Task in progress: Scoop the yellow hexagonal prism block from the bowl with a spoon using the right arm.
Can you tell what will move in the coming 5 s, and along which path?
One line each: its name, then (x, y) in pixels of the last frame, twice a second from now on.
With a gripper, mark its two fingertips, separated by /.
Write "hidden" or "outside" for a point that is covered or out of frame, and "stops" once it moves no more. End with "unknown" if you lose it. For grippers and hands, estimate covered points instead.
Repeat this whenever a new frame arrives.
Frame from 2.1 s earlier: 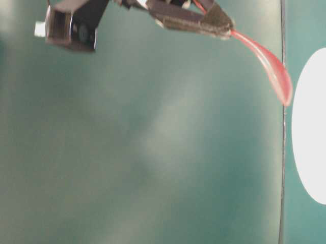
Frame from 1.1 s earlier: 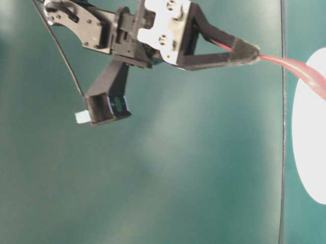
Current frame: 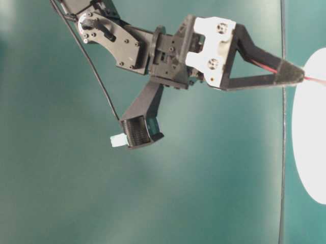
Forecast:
red spoon: (316, 80) (319, 100) (319, 97) (320, 102) (315, 118) (307, 136) (234, 120) (180, 106) (168, 104) stops
yellow hexagonal block: hidden hidden hidden hidden hidden (312, 168) (237, 149) (182, 135) (171, 132) hidden hidden
robot's right gripper: (293, 85)/(287, 86) (301, 107)/(294, 105) (314, 110)/(305, 107) (318, 115)/(308, 111) (316, 118)/(306, 114) (289, 116)/(283, 113) (211, 96)/(213, 96) (145, 80)/(154, 81) (142, 78)/(151, 79) stops

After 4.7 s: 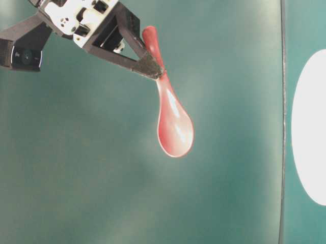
red spoon: (171, 104) (171, 104) (173, 102) (226, 50) (266, 18) hidden hidden hidden hidden hidden hidden
robot's right gripper: (143, 78)/(150, 79) (143, 78)/(150, 79) (145, 76)/(152, 77) (191, 25)/(196, 30) outside outside outside outside outside outside outside

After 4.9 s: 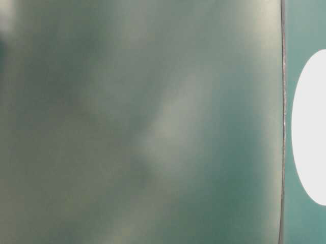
red spoon: hidden hidden hidden hidden hidden (258, 25) (257, 48) (273, 57) (294, 60) (313, 65) (318, 87)
robot's right gripper: outside outside outside outside outside outside (209, 21)/(210, 31) (239, 60)/(241, 66) (264, 56)/(263, 61) (290, 61)/(287, 66) (298, 91)/(292, 93)

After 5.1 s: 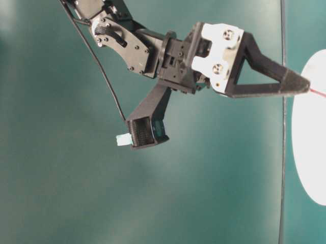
red spoon: (318, 93) (316, 117) (300, 130) (225, 119) (244, 82) (310, 63) (313, 83) (315, 104) (294, 112) (262, 92) (281, 60)
robot's right gripper: (298, 97)/(292, 98) (293, 115)/(286, 114) (283, 117)/(276, 116) (185, 102)/(189, 104) (207, 67)/(210, 72) (281, 63)/(277, 67) (302, 81)/(295, 83) (289, 111)/(281, 110) (280, 115)/(271, 114) (222, 54)/(222, 60) (239, 47)/(239, 53)

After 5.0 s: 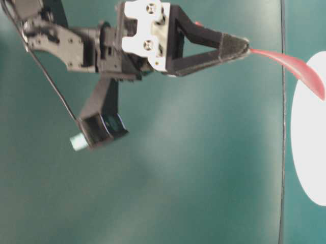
red spoon: (282, 59) (303, 57) (313, 87) (312, 123) (315, 130) (306, 122) (293, 113) (265, 104) (220, 97) (179, 93) (179, 93)
yellow hexagonal block: hidden hidden hidden hidden hidden hidden (287, 145) (263, 137) (218, 130) (179, 125) (179, 125)
white bowl: (311, 129) (311, 129) (311, 129) (310, 133) (309, 137) (310, 134) (311, 130) stops
robot's right gripper: (239, 47)/(239, 53) (270, 52)/(267, 58) (292, 87)/(285, 89) (283, 125)/(275, 123) (294, 130)/(285, 126) (287, 121)/(279, 118) (274, 97)/(267, 96) (239, 77)/(236, 78) (172, 69)/(174, 73) (152, 62)/(154, 68) (152, 62)/(153, 68)

